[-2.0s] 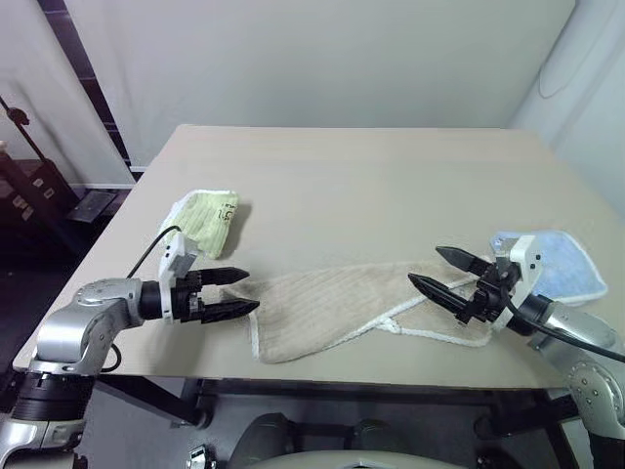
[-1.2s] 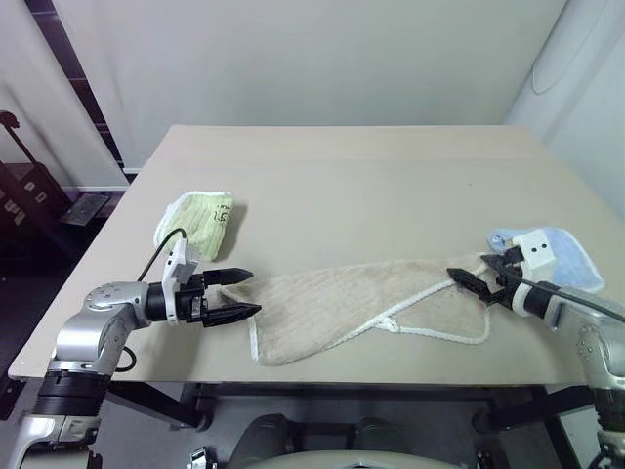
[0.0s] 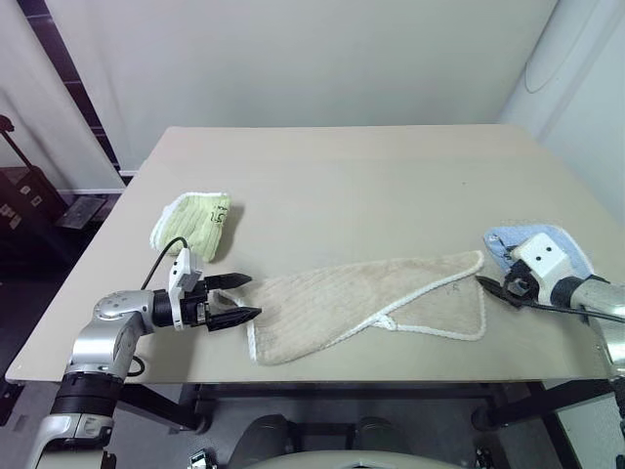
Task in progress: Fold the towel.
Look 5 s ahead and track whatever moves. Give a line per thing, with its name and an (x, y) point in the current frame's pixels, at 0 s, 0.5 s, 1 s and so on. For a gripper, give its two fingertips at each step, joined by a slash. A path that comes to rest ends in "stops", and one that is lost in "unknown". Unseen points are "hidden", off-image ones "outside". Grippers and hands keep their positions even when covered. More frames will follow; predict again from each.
beige towel with white trim: (355, 307) (355, 307) (355, 307) (353, 305) (345, 294) (338, 263) (341, 223) (346, 221) stops
left gripper: (253, 278)/(263, 311) (260, 278)/(270, 312) (262, 274)/(273, 306) (256, 280)/(268, 312) (258, 277)/(268, 311) (274, 272)/(281, 310) (290, 274)/(295, 315) (341, 295)/(340, 336) (301, 273)/(307, 307) (292, 248)/(300, 284) (288, 222)/(297, 259)
right gripper: (506, 256)/(475, 277) (498, 243)/(473, 264) (478, 233)/(460, 270) (462, 246)/(459, 262) (441, 212)/(440, 218) (416, 138)/(414, 144) (417, 88)/(415, 93) (413, 97)/(411, 102) (419, 106)/(417, 110) (418, 105)/(416, 110) (417, 113)/(415, 118)

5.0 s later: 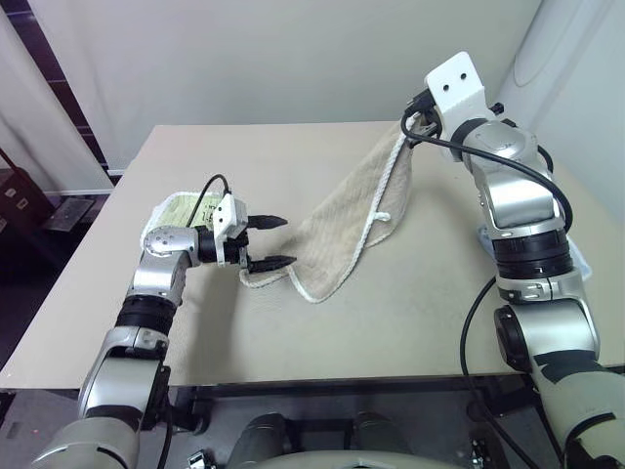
beige towel with white trim: (346, 221) (347, 220) (349, 219) (350, 218) (347, 214) (345, 179) (347, 174) (344, 249) (341, 285) (339, 294) (336, 285)
left gripper: (288, 222)/(297, 259) (322, 273)/(322, 313) (326, 282)/(326, 313) (324, 291)/(326, 304) (303, 240)/(304, 244) (260, 133)/(261, 136) (237, 141)/(238, 145) (227, 235)/(228, 239) (202, 277)/(204, 281) (200, 279)/(202, 283) (217, 254)/(219, 257)
right gripper: (417, 113)/(415, 118) (419, 116)/(417, 121) (423, 121)/(421, 126) (423, 125)/(421, 130) (437, 131)/(436, 136) (470, 121)/(468, 126) (480, 149)/(477, 154) (480, 252)/(476, 257) (497, 317)/(492, 325) (485, 317)/(479, 324) (445, 271)/(441, 275)

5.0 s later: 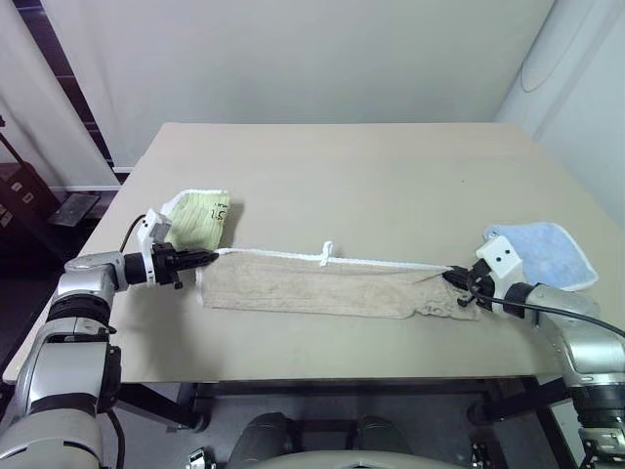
beige towel with white trim: (336, 285) (336, 286) (336, 286) (336, 286) (336, 286) (342, 284) (356, 281) (338, 285) (323, 288) stops
left gripper: (217, 254)/(219, 257) (226, 249)/(230, 254) (220, 232)/(233, 244) (242, 253)/(248, 273) (258, 260)/(263, 282) (256, 268)/(263, 291) (258, 267)/(265, 290) (262, 265)/(270, 288) (264, 263)/(271, 286) (303, 271)/(308, 287) (352, 281)/(354, 288)
right gripper: (445, 271)/(441, 275) (442, 262)/(434, 272) (484, 231)/(450, 237) (448, 276)/(443, 292) (427, 290)/(430, 319) (452, 284)/(462, 313) (478, 277)/(482, 284) (408, 270)/(410, 273) (352, 297)/(353, 301) (358, 286)/(358, 289) (373, 270)/(372, 273)

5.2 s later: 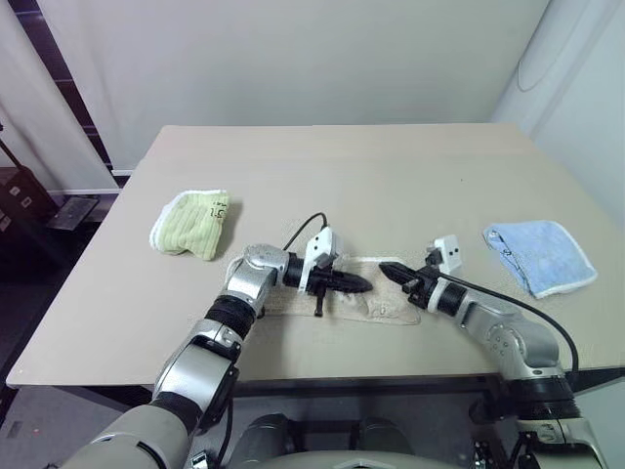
beige towel with white trim: (323, 288) (323, 288) (323, 288) (323, 288) (325, 288) (329, 287) (329, 286) (329, 283) (343, 280) (369, 281) (380, 284)
left gripper: (372, 285)/(372, 288) (323, 289)/(323, 292) (272, 277)/(274, 281) (235, 284)/(236, 287) (234, 297)/(228, 303) (254, 281)/(238, 297) (258, 279)/(247, 292) (260, 273)/(256, 277) (301, 269)/(298, 271) (380, 298)/(377, 300) (407, 308)/(404, 310)
right gripper: (380, 264)/(378, 266) (367, 265)/(367, 268) (359, 259)/(359, 262) (354, 253)/(355, 256) (357, 251)/(357, 254) (364, 251)/(364, 253) (371, 249)/(371, 252) (382, 252)/(382, 254) (406, 261)/(405, 264) (436, 263)/(435, 266) (441, 261)/(440, 264)

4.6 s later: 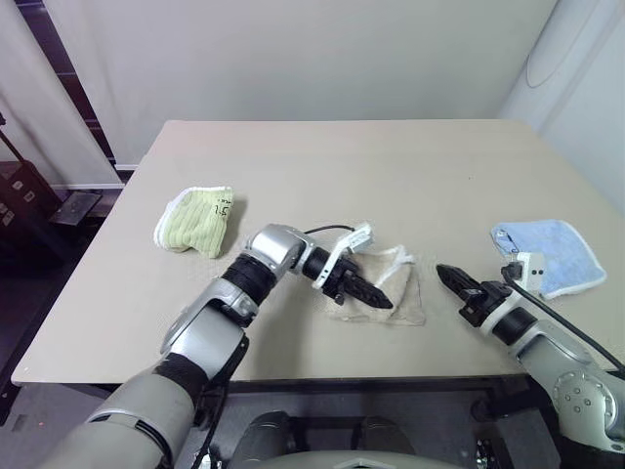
beige towel with white trim: (373, 283) (382, 285) (386, 285) (386, 285) (385, 287) (384, 288) (383, 288) (378, 286) (382, 272) (438, 215) (516, 165)
left gripper: (393, 306)/(390, 308) (410, 309)/(407, 311) (394, 282)/(392, 284) (356, 236)/(356, 238) (366, 268)/(366, 270) (357, 267)/(360, 275) (315, 272)/(318, 286) (291, 287)/(293, 302) (309, 277)/(312, 290) (319, 274)/(321, 288) (325, 267)/(327, 281)
right gripper: (437, 265)/(436, 268) (442, 261)/(441, 264) (434, 249)/(432, 252) (419, 232)/(416, 234) (391, 270)/(388, 274) (406, 278)/(394, 287) (414, 282)/(410, 291) (398, 291)/(407, 296) (394, 278)/(399, 282) (446, 219)/(449, 223) (525, 172)/(525, 179)

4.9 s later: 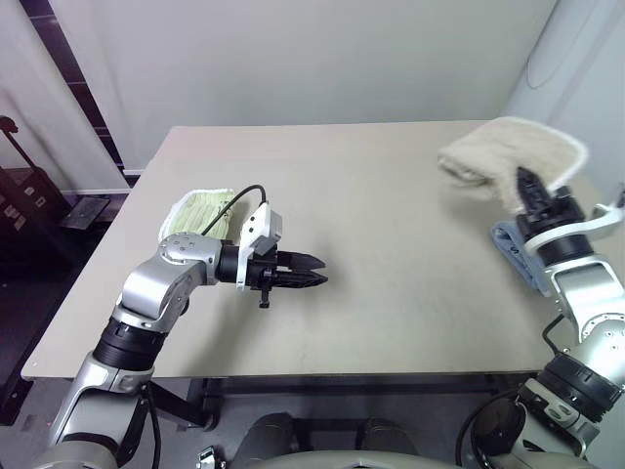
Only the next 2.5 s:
beige towel with white trim: (510, 159) (541, 188) (573, 216) (562, 225) (557, 230) (549, 230)
left gripper: (326, 265)/(328, 279) (321, 276)/(323, 290) (315, 286)/(317, 300) (312, 280)/(314, 293) (308, 279)/(310, 291) (299, 283)/(301, 295)
right gripper: (519, 167)/(520, 174) (549, 191)/(549, 197) (579, 214)/(578, 221) (565, 234)/(567, 249) (564, 250)/(568, 276) (559, 254)/(569, 283)

